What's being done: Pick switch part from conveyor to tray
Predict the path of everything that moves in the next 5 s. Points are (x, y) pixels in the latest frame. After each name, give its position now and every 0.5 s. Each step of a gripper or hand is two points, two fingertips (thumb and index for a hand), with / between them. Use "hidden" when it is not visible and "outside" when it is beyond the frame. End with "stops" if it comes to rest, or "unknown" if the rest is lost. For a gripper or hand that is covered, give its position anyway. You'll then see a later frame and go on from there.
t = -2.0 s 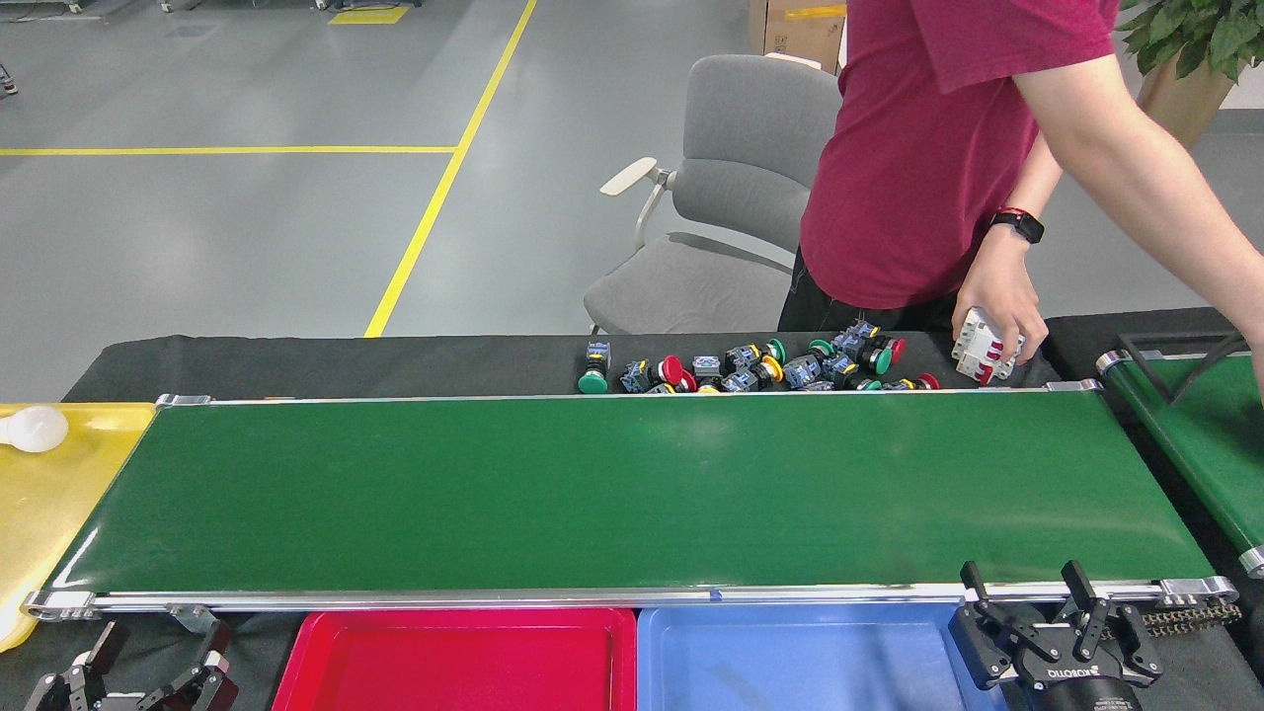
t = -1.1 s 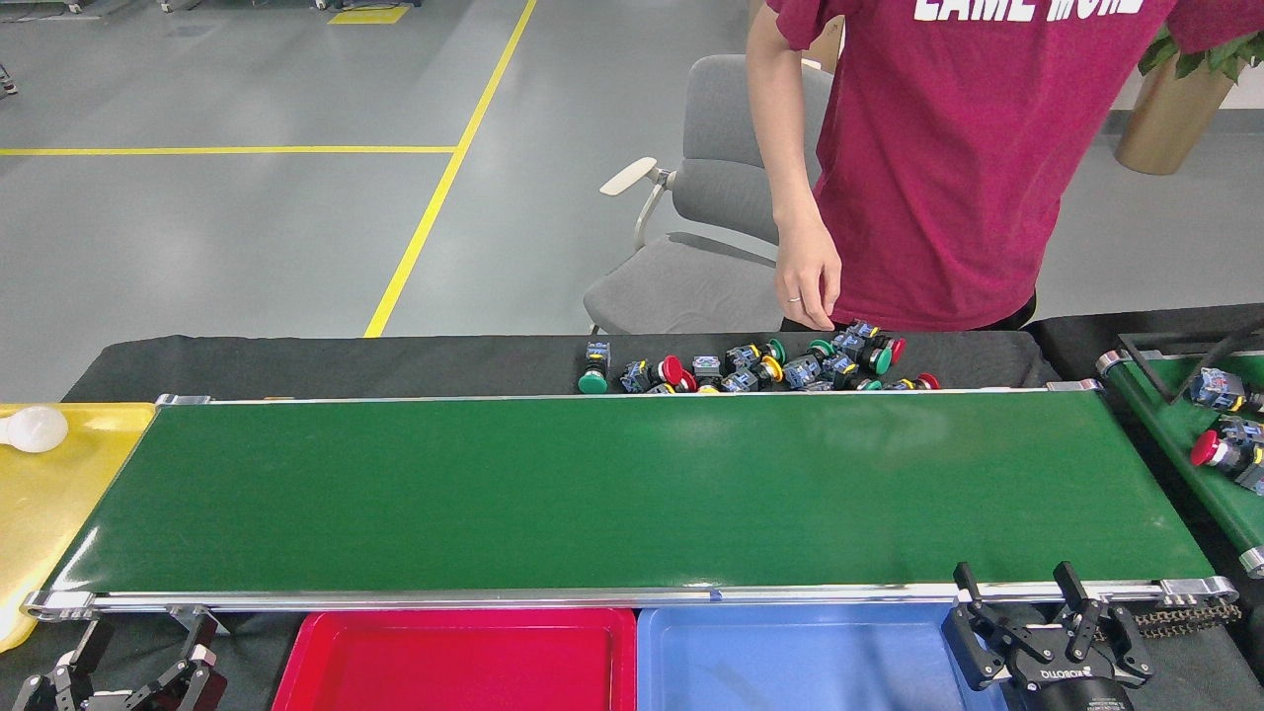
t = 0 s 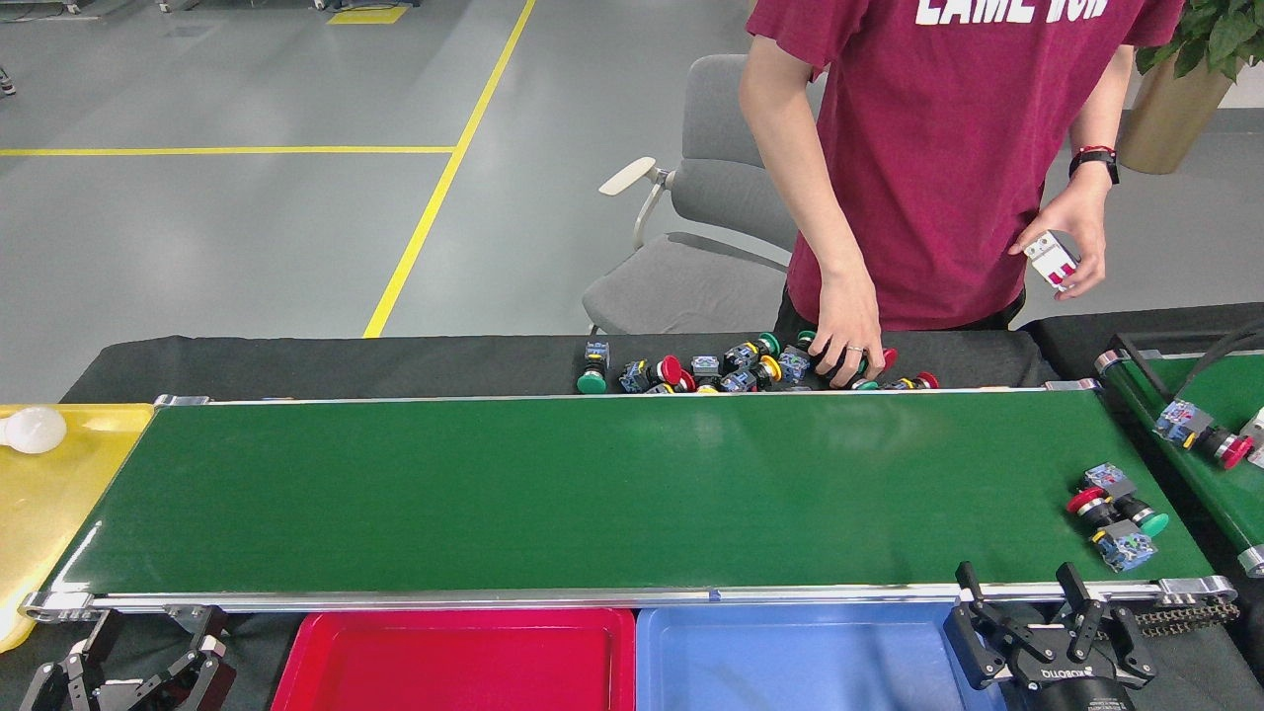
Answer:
red push button switch: (1110, 529) (1065, 529) (1029, 527) (980, 531) (943, 524) (908, 520) (727, 597) (611, 667) (562, 695) stops
green push button switch: (1126, 500) (1081, 502) (1043, 498) (996, 497) (948, 489) (913, 480) (878, 483) (844, 487) (800, 488) (750, 486) (709, 488)
red push button switch: (1203, 434) (1105, 482) (1067, 482) (1021, 482) (975, 475) (940, 464) (903, 467) (867, 469) (826, 470) (776, 470) (735, 470)
white circuit breaker: (1258, 438) (1226, 443) (1156, 460) (1107, 472) (1064, 472) (1027, 474) (991, 477) (955, 479) (913, 480) (862, 478) (820, 478)
green push button switch: (829, 363) (1228, 322) hidden (1239, 419) (1192, 424) (1051, 439) (1017, 440) (982, 442) (941, 442) (892, 440) (852, 441)
red push button switch: (865, 352) (1215, 267) hidden (1257, 401) (1234, 406) (1197, 421) (1126, 459) (1080, 475) (1039, 476) (987, 472) (946, 472)
green push button switch: (849, 363) (1209, 306) hidden (1259, 459) (1227, 477) (1133, 514) (1107, 518) (1075, 522) (1031, 523) (979, 519) (936, 520)
green push button switch: (752, 352) (750, 352) (749, 352) (745, 352) (746, 352) (768, 351) (788, 350) (799, 354) (847, 330) (1088, 365) (1102, 444)
green push button switch: (796, 359) (796, 355) (794, 355) (790, 355) (792, 354) (795, 353) (806, 346) (817, 346) (862, 321) (1112, 382) (1120, 501)
yellow push button switch: (751, 377) (748, 375) (747, 375) (743, 375) (745, 377) (748, 377) (762, 374) (772, 375) (814, 363) (1147, 395) (1235, 469)
white circuit breaker: (1051, 259) (1043, 246) (1051, 227) (1038, 265) (1018, 266) (1022, 265) (1014, 268) (1018, 269) (1027, 273) hidden (1036, 263)
human hand on the left: (875, 340)/(873, 377) (1225, 263)/(1254, 296) outside (802, 317)/(747, 352) (816, 335)/(761, 360) (826, 349)/(772, 371) (833, 340)/(790, 373) (845, 343)/(801, 379) (890, 315)/(833, 350) (1142, 357)/(1098, 385) (1101, 392)/(1078, 421)
human hand on the right: (1011, 251)/(1057, 288) (1008, 236)/(1047, 270) (1025, 221)/(1051, 249) (999, 251)/(1040, 296) (982, 251)/(1023, 296) (987, 251)/(1026, 295) (980, 254)/(1019, 297) (983, 255)/(1024, 297) (992, 257)/(1033, 300) (997, 255)/(1035, 297) (1006, 244)/(1045, 292)
robot's right gripper: (1063, 567)/(968, 569) (1046, 566)/(957, 565) (1048, 551)/(959, 550) (1041, 546)/(954, 545) (965, 515)/(925, 514) (927, 486)/(901, 488) (742, 564)/(720, 585) (628, 646)/outside (672, 580)/(607, 634) (984, 534)/(898, 540) (1033, 598)/(942, 598)

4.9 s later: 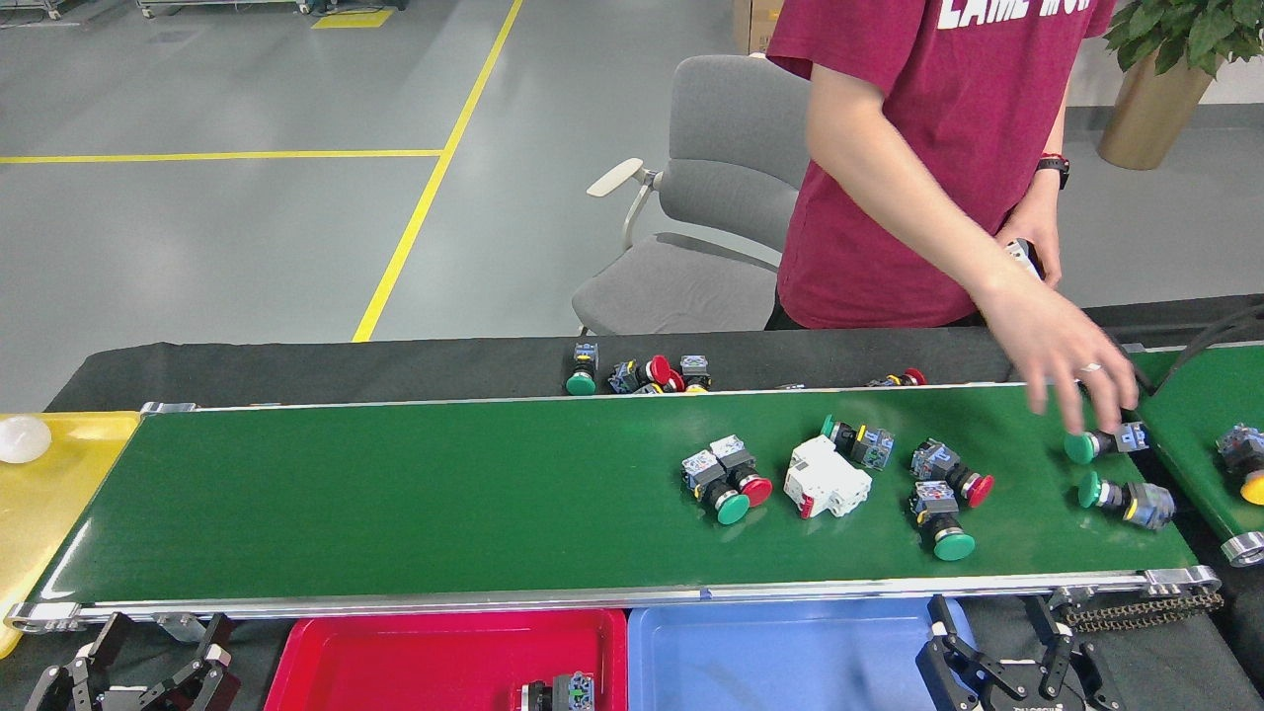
green push button switch: (715, 488) (675, 489) (634, 490) (593, 490) (551, 492) (511, 492) (475, 486) (429, 471) (396, 462) (348, 474) (333, 619)
red push button switch: (741, 470) (702, 471) (661, 473) (619, 475) (579, 476) (541, 474) (505, 468) (459, 452) (428, 441) (389, 452) (387, 608)
white circuit breaker: (826, 478) (787, 479) (746, 481) (703, 482) (662, 482) (623, 484) (589, 486) (544, 487) (500, 488) (481, 488) (460, 488)
green push button switch: (857, 440) (820, 442) (780, 443) (740, 444) (702, 445) (664, 446) (631, 446) (589, 448) (548, 450) (516, 449) (493, 451)
red push button switch: (952, 472) (914, 474) (866, 470) (817, 462) (778, 462) (739, 463) (706, 465) (663, 466) (621, 468) (587, 468) (563, 470)
green push button switch: (942, 519) (901, 521) (857, 519) (809, 527) (714, 592) (581, 695) hidden hidden hidden hidden hidden
green push button switch: (1106, 442) (1075, 456) (1038, 465) (996, 466) (957, 465) (919, 468) (885, 468) (840, 468) (796, 470) (765, 472) (739, 475)
green push button switch: (1126, 500) (1086, 507) (1042, 511) (998, 511) (956, 511) (916, 512) (880, 513) (834, 513) (789, 513) (754, 515) (721, 517)
yellow push button switch: (1244, 464) (1178, 497) (1116, 518) (1069, 519) (1029, 518) (987, 520) (950, 521) (903, 520) (857, 521) (822, 523) (792, 526)
white circuit breaker: (1023, 263) (1112, 268) (1192, 347) (1209, 461) (1146, 481) (1108, 498) (1073, 499) (1026, 497) (982, 497) (949, 504) (921, 512)
red push button switch: (640, 373) (641, 373) (641, 373) (639, 373) (635, 373) (627, 372) (607, 368) (597, 367) (597, 367) (648, 374) (691, 375)
yellow push button switch: (697, 375) (697, 375) (697, 375) (697, 375) (695, 375) (695, 375) (695, 375) (689, 375) (687, 375) (706, 375) (729, 371)
red push button switch: (662, 387) (662, 387) (662, 387) (661, 387) (658, 387) (657, 387) (654, 385) (647, 385) (644, 385) (681, 385) (709, 382)
human hand on the left: (1134, 401)/(1110, 431) (902, 339)/(886, 363) (757, 298)/(747, 317) (754, 308)/(736, 326) (757, 350)/(708, 365) (726, 366)/(662, 361) (700, 375)/(613, 352) (688, 376)/(595, 350) (664, 374)/(588, 352) (720, 383)/(653, 383) (742, 385)/(682, 394)
human hand on the right: (995, 243)/(1033, 290) (1068, 252)/(1116, 304) (1159, 313)/(1205, 342) (1186, 361)/(1205, 361) (1029, 291)/(1034, 311) (989, 283)/(990, 309) (975, 287)/(979, 311) (966, 290)/(967, 313) (964, 290)/(964, 314) (968, 295)/(968, 319) (964, 307)/(961, 329)
robot's left gripper: (140, 620)/(231, 625) (142, 619)/(232, 624) (165, 613)/(255, 621) (391, 569)/(469, 602) (469, 496)/(546, 527) (469, 505)/(542, 533) (428, 489)/(500, 506) (416, 479)/(482, 489) (406, 461)/(411, 461) (378, 468)/(383, 469) (336, 641)/(345, 650)
robot's right gripper: (1033, 601)/(942, 602) (1021, 544)/(932, 546) (883, 496)/(820, 503) (812, 499)/(799, 502) (704, 602)/(690, 615) (597, 695)/outside (607, 665)/outside (891, 525)/(815, 551) (1022, 565)/(938, 568) (933, 545)/(853, 550) (804, 501)/(760, 507)

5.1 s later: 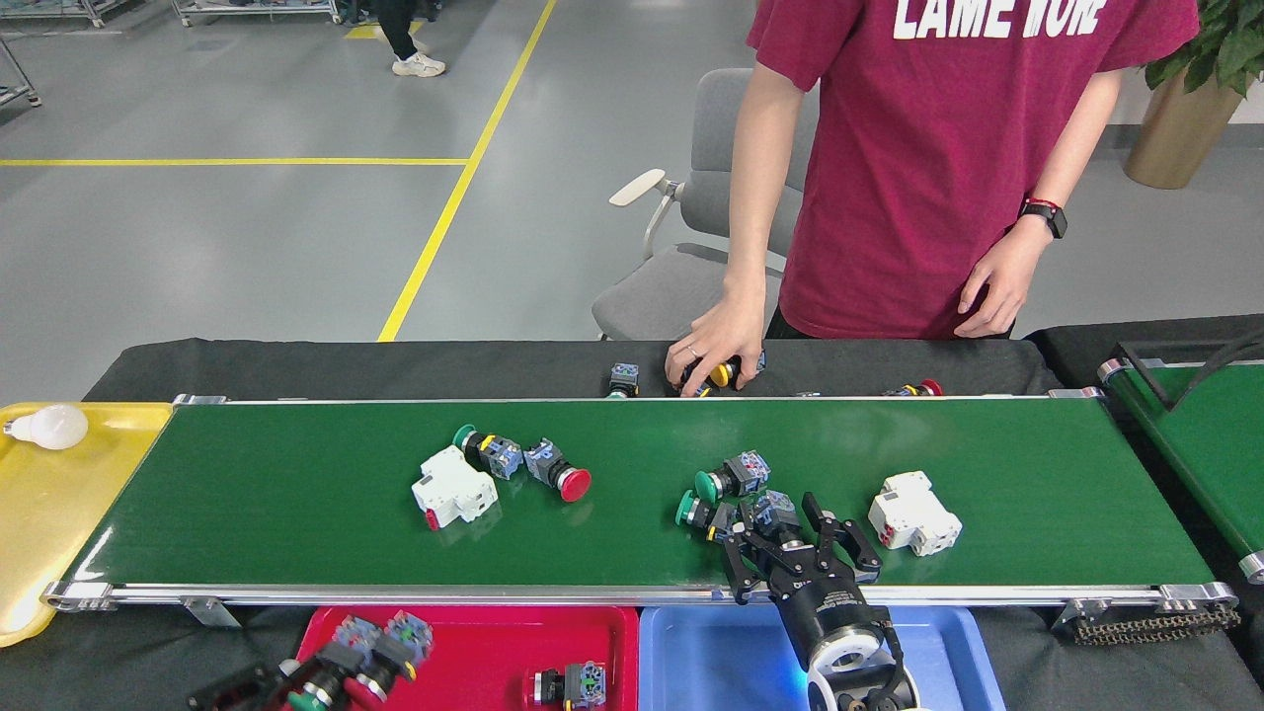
green push button switch: (332, 666) hidden (474, 706) (470, 707) stops
white circuit breaker: (454, 488) (408, 494) (372, 493) (324, 496) (281, 498) (242, 495) (223, 486) (214, 476) (349, 492) (655, 678) (733, 703)
green push button switch: (488, 452) (445, 456) (410, 455) (364, 458) (324, 460) (289, 458) (261, 450) (243, 439) (266, 401) (236, 400) (223, 389)
red push button switch: (557, 470) (512, 476) (476, 475) (431, 476) (387, 478) (352, 478) (311, 480) (295, 467) (269, 469) (252, 461) (212, 464)
green push button switch: (733, 476) (686, 482) (651, 481) (605, 480) (563, 480) (524, 482) (483, 484) (439, 485) (402, 482) (359, 486) (318, 488)
green push button switch: (713, 517) (706, 536) (670, 549) (633, 553) (589, 553) (546, 553) (501, 555) (454, 557) (412, 557) (367, 560) (322, 565)
yellow push button switch: (784, 527) (744, 545) (725, 545) (713, 557) (605, 685) hidden hidden hidden hidden hidden hidden
white circuit breaker: (914, 513) (866, 518) (830, 518) (782, 513) (735, 512) (694, 513) (651, 513) (604, 513) (566, 514) (521, 516) (478, 519)
red push button switch: (701, 375) (823, 359) (979, 513) (939, 517) (891, 515) (850, 517) (805, 516) (758, 515) (720, 516) (677, 518) (634, 520)
yellow push button switch: (735, 369) (818, 317) (941, 467) (907, 468) (859, 468) (820, 470) (776, 468) (729, 468) (693, 468) (649, 470) (609, 472)
red push button switch: (715, 381) (806, 340) (918, 475) (871, 478) (826, 476) (789, 478) (746, 478) (702, 478) (667, 478) (624, 480) (583, 482)
human hand on the left: (743, 385)/(685, 395) (831, 338)/(801, 374) (893, 447)/(886, 474) (708, 390)/(669, 397) (837, 360)/(821, 387) stops
human hand on the right: (962, 310)/(958, 332) (972, 312)/(970, 332) (967, 314)/(966, 339) (928, 327)/(934, 360) (979, 298)/(975, 306) (1013, 300)/(1009, 312) (1003, 293)/(1001, 304) stops
robot's left gripper: (357, 687)/outside (307, 680)/outside (170, 667)/(258, 675) (192, 548)/(280, 550) (248, 528)/(327, 529) (210, 512)/(290, 504) (206, 501)/(286, 486) (225, 468)/(230, 467) (359, 491)/(365, 492) (672, 707)/outside (677, 695)/outside
robot's right gripper: (792, 502)/(749, 510) (765, 536)/(718, 548) (737, 537)/(718, 542) (706, 575)/(688, 588) (632, 658)/outside (662, 622)/(605, 686) (896, 515)/(826, 531) (1043, 557)/(959, 556) (1047, 559)/(956, 555) (993, 599)/(906, 602) (993, 598)/(906, 611)

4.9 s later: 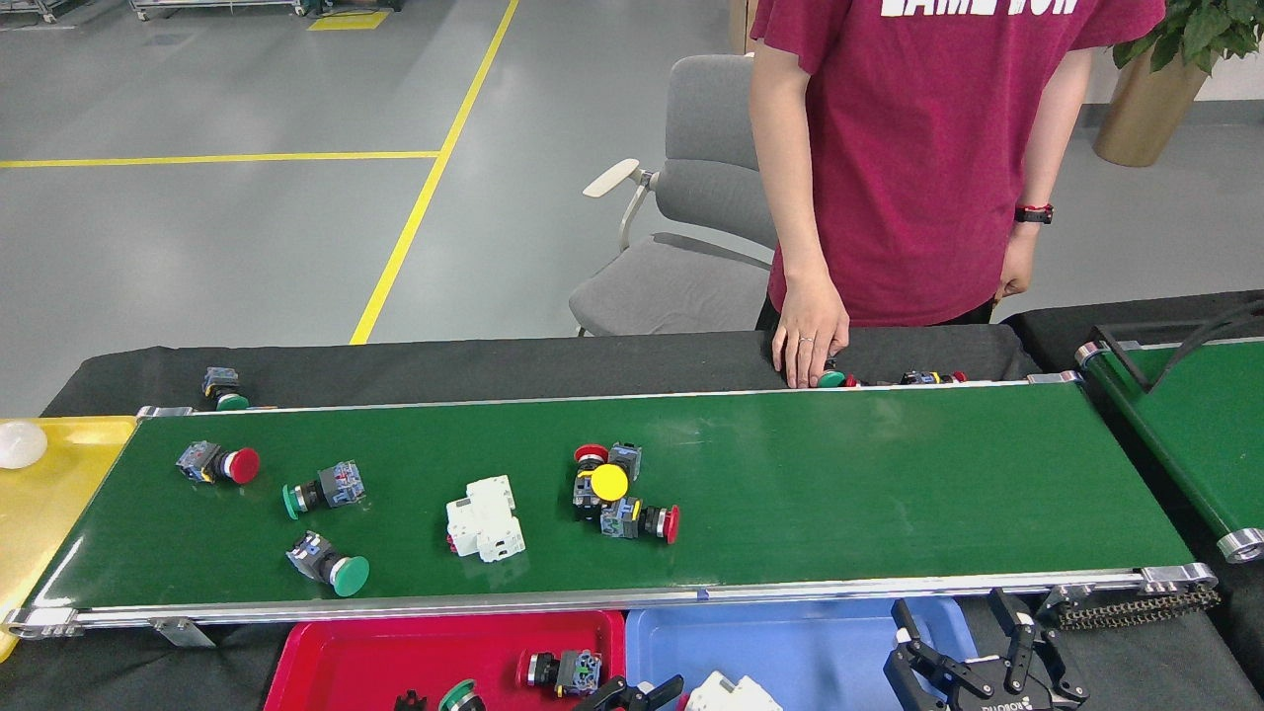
green push button switch: (464, 699) (466, 699) (464, 700) (460, 701) (456, 701) (456, 701) (456, 701) (449, 704) (444, 706) stops
red push button switch: (217, 464) (182, 463) (144, 464) (97, 475) (60, 487) stops
green push button switch: (324, 488) (286, 488) (246, 490) (203, 495) (160, 499) (118, 501) (75, 504) (35, 526) (20, 537) stops
green push button switch: (328, 565) (285, 563) (241, 566) (186, 569) (122, 558) (179, 582) (363, 658) (453, 668) (471, 658) stops
white circuit breaker: (484, 519) (443, 519) (402, 522) (357, 525) (311, 528) (268, 530) (224, 533) (183, 535) (142, 537) (97, 540) (55, 542)
red push button switch: (640, 519) (599, 521) (557, 523) (513, 526) (466, 528) (422, 530) (378, 533) (335, 535) (294, 537) (249, 540) (207, 541)
yellow push button switch: (614, 472) (576, 473) (535, 475) (492, 479) (446, 480) (403, 481) (361, 485) (321, 486) (282, 487) (237, 492) (196, 494)
red push button switch: (589, 482) (549, 483) (508, 485) (466, 487) (421, 489) (377, 491) (336, 493) (294, 495) (254, 497) (209, 500) (170, 503)
robot's left gripper: (685, 697)/outside (268, 608)/(361, 616) (185, 623)/(278, 621) (166, 574)/(253, 566) (91, 558)/(154, 542) (118, 547)/(122, 546) (325, 640)/(336, 646) (382, 668)/outside (174, 650)/(261, 649) (191, 568)/(276, 568) (164, 556)/(246, 550)
robot's right gripper: (993, 595)/(905, 607) (1016, 600)/(931, 622) (1057, 591)/(966, 600) (1061, 572)/(969, 578) (1069, 568)/(975, 564) (1057, 555)/(963, 552) stops

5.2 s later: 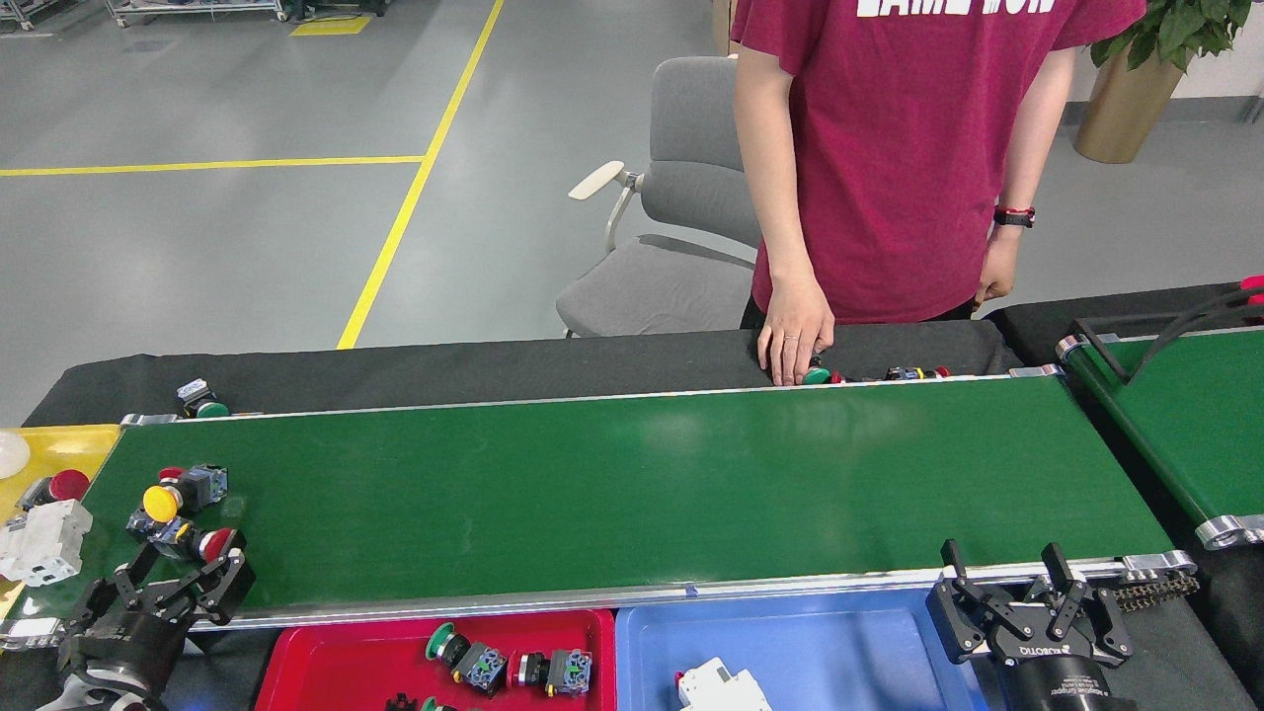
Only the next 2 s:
white circuit breaker: (41, 543) (13, 564) (8, 575) stops
red push button switch: (194, 541) (179, 536) (242, 570) (408, 690) (421, 695)
yellow push button switch: (184, 494) (148, 492) (123, 497) (89, 515) (51, 519)
red push button switch: (158, 504) (113, 502) (77, 504) (56, 503) (59, 492)
human hand on the left: (824, 350)/(798, 383) (824, 350)/(798, 383) (823, 352)/(800, 383) (793, 355)/(780, 381) (689, 336)/(677, 371)
human hand on the right: (980, 292)/(976, 302) (980, 292)/(976, 302) (974, 289)/(971, 300) (940, 277)/(938, 295) (879, 280)/(875, 298)
robot's left gripper: (166, 546)/(246, 536) (179, 524)/(186, 522) (249, 555)/(254, 556) (366, 681)/outside (140, 644)/(237, 637)

